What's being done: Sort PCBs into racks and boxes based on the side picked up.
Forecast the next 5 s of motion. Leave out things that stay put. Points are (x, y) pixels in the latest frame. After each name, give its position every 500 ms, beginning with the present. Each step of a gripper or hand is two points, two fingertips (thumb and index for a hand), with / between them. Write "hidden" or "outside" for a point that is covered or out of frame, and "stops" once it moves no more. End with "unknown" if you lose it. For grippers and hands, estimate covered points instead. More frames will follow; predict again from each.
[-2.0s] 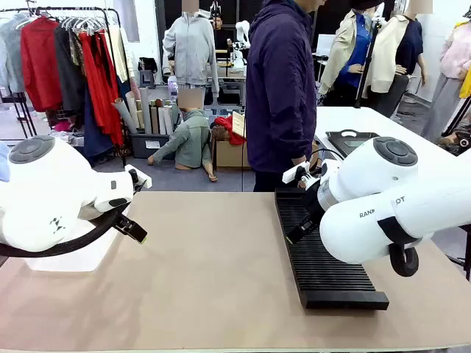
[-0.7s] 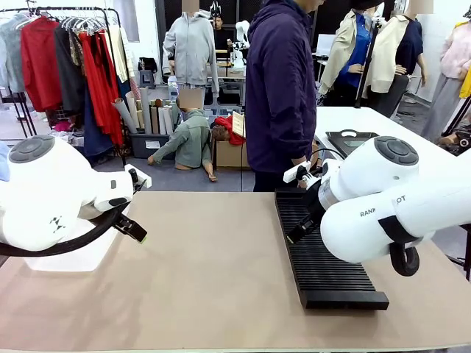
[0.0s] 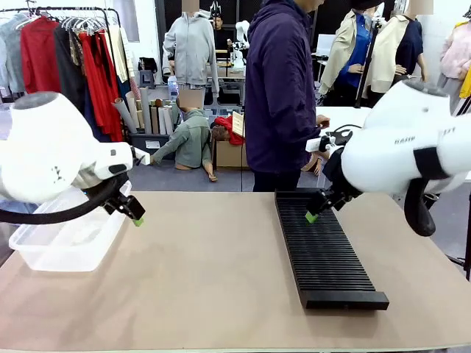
black tray with handles: (352, 144) (343, 143) (335, 142) (291, 153) (248, 165) (214, 174) (216, 175) (219, 176) (216, 178) (212, 178) (208, 176)
large green circuit board: hidden hidden (326, 145) (276, 154) (225, 163) (186, 170) (195, 167) (204, 165) (206, 169) (207, 174) (204, 175)
small green circuit board: hidden hidden (334, 135) (297, 148) (260, 162) (231, 172) (234, 174) (236, 175) (234, 176) (230, 177) (226, 175)
hand on the left: (318, 156)/(316, 166) (322, 153)/(319, 161) (325, 149)/(322, 156) (281, 153)/(265, 161) (236, 158)/(209, 166) (200, 161)/(166, 170) (202, 160)/(178, 166) (204, 159)/(189, 163) (206, 161)/(203, 162) (207, 164)/(214, 162) (204, 165)/(211, 163)
hand on the right: (323, 124)/(330, 124) (320, 123)/(330, 123) (318, 121)/(330, 122) (297, 136)/(307, 140) (277, 151)/(284, 158) (261, 164)/(267, 172) (264, 165)/(270, 174) (267, 166)/(273, 175) (259, 166)/(269, 176) (251, 165)/(264, 177) (249, 164)/(261, 176)
robot's left gripper: (140, 223)/(115, 212) (138, 200)/(113, 197) (121, 174)/(104, 185) (92, 155)/(86, 177) (54, 144)/(55, 172) (42, 158)/(46, 186) stops
robot's right gripper: (335, 209)/(309, 219) (342, 202)/(316, 201) (352, 190)/(336, 176) (363, 176)/(369, 151) (380, 174)/(391, 148) stops

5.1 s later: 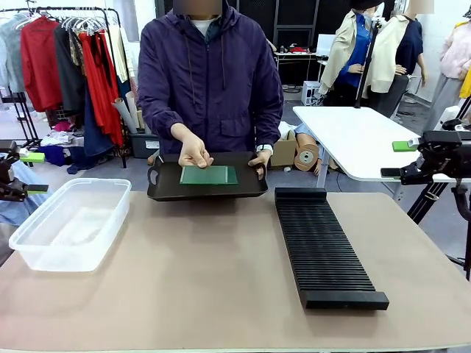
large green circuit board: (204, 175) (200, 178) (202, 177) (207, 181) (209, 183) (215, 184) (219, 184) (222, 185) (222, 187) (221, 186) (219, 184)
hand on the left: (203, 165)/(210, 163) (200, 169)/(207, 166) (201, 168)/(208, 165) (206, 171)/(213, 168) (209, 173)/(216, 170) (214, 174)/(221, 171) (218, 174)/(223, 171) (220, 175)/(225, 172) (221, 176)/(225, 174) (220, 176)/(225, 173) (217, 174)/(222, 171)
robot's right gripper: (382, 173)/(392, 147) (366, 174)/(375, 148) (332, 182)/(340, 156) (307, 183)/(313, 159) (283, 187)/(286, 165) (265, 190)/(268, 168) (248, 193)/(250, 171) (236, 190)/(238, 167) (233, 193)/(233, 169) (229, 189)/(229, 173) (227, 183)/(227, 180)

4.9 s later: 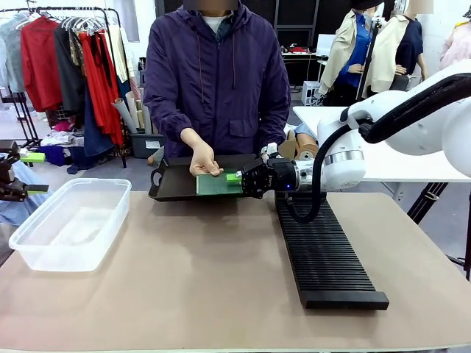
large green circuit board: (219, 184) (219, 183) (219, 183) (219, 184) (219, 185) (219, 185) (219, 185) (219, 185) (232, 182) (261, 176) (289, 176)
hand on the left: (217, 174)/(222, 171) (216, 174)/(222, 171) (216, 174)/(222, 171) (213, 172)/(220, 170) (180, 172)/(183, 176) (155, 175)/(146, 176) (155, 174)/(146, 175) (152, 172)/(144, 173) (154, 170)/(146, 170) (157, 169)/(149, 169) (163, 165)/(153, 165)
robot's right gripper: (227, 184)/(227, 178) (226, 182)/(226, 182) (227, 183)/(226, 182) (227, 183)/(226, 182) (227, 183)/(226, 183) (227, 183)/(226, 183) (227, 183)/(226, 183) (227, 183)/(226, 183) (231, 181)/(231, 180) (266, 176)/(266, 176) (299, 176)/(299, 175)

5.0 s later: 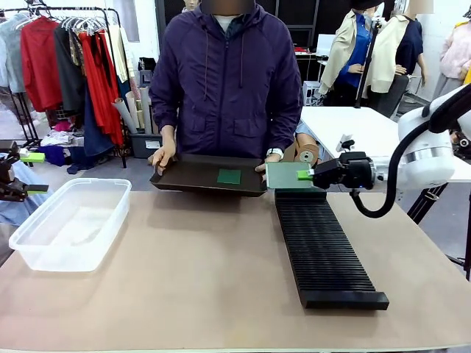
large green circuit board: (289, 176) (314, 182) (318, 186) (321, 190) (318, 196) (315, 202) (313, 206) stops
hand on the left: (163, 165)/(153, 165) (158, 165)/(150, 165) (157, 168)/(148, 168) stops
robot's right gripper: (299, 176)/(299, 175) (324, 182)/(324, 182) (331, 191)/(331, 191) (330, 190)/(330, 190) (326, 193)/(326, 193) (323, 202)/(323, 202) (322, 207)/(322, 207) stops

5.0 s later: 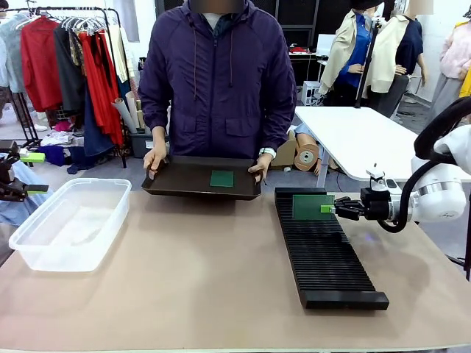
robot's right gripper: (322, 208)/(322, 208) (322, 208)/(322, 208) (322, 211)/(322, 211) (321, 212)/(322, 212) (322, 212)/(322, 212) (321, 212)/(322, 213) (322, 213)/(322, 213) (322, 213)/(322, 214) (322, 214)/(322, 215) (322, 216)/(322, 217) (323, 215)/(326, 221)

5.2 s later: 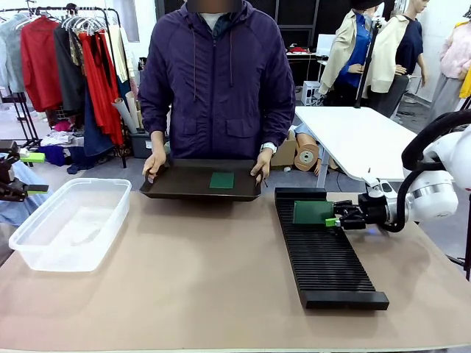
black tray with handles: (202, 180) (202, 180) (203, 179) (204, 179) (204, 179) (205, 179) (204, 178) (203, 177) (205, 177) (207, 177) (212, 176)
small green circuit board: (222, 180) (222, 180) (223, 179) (223, 179) (221, 181) (222, 182) (222, 180) (223, 175) (228, 173) (232, 169) (232, 162)
hand on the left: (152, 173)/(144, 175) (152, 173)/(144, 175) (152, 173)/(145, 176) (152, 173)/(145, 176) (152, 173)/(145, 175) (153, 173)/(146, 175) (153, 172)/(145, 174) (153, 171)/(145, 173) (155, 171)/(148, 173) (159, 171)/(151, 172) (164, 168)/(157, 170)
hand on the right: (252, 174)/(258, 183) (238, 172)/(250, 182) (225, 171)/(242, 180) (214, 170)/(235, 180) (215, 171)/(237, 181) (221, 173)/(240, 181) (223, 173)/(238, 177) (225, 170)/(235, 172) (228, 166)/(231, 166) (231, 160)/(227, 159) (231, 153)/(227, 152)
robot's right gripper: (323, 213)/(327, 222) (325, 210)/(331, 223) (326, 211)/(331, 223) (326, 211)/(331, 223) (326, 211)/(331, 223) (324, 209)/(330, 221) (329, 192)/(335, 202) (331, 186)/(344, 188) (338, 186)/(353, 174) (337, 191)/(352, 171) (333, 190)/(347, 169)

